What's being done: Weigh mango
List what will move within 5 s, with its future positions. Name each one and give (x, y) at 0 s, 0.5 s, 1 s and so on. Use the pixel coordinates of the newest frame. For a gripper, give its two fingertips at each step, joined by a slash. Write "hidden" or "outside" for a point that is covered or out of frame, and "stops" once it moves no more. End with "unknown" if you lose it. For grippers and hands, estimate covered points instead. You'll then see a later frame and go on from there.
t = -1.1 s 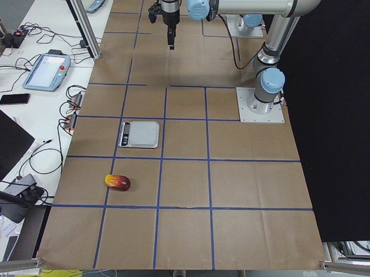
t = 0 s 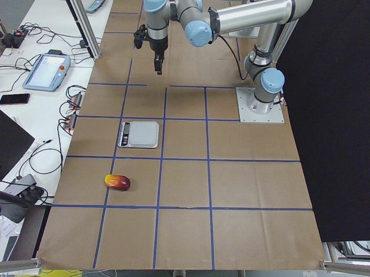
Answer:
red and yellow mango: (118, 182) (118, 182) (118, 182) (118, 182) (118, 182) (118, 182) (117, 175) (120, 162) (128, 144) (135, 128) (137, 130)
black two-finger gripper: (159, 74)/(160, 69) (138, 128)/(139, 121) (118, 175)/(120, 166) (108, 191)/(112, 181) (108, 192)/(112, 181) (109, 192)/(112, 181) (108, 185)/(111, 174) (111, 173)/(114, 162) (122, 154)/(124, 144) (131, 137)/(132, 129) (132, 138)/(133, 129)

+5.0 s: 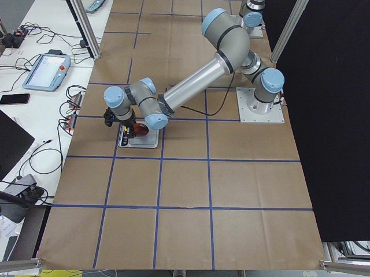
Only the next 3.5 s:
black two-finger gripper: (132, 138)/(133, 129) (134, 125)/(135, 117) (139, 106)/(140, 100) (154, 73)/(155, 68) (167, 56)/(167, 51) (171, 54)/(172, 49) stops

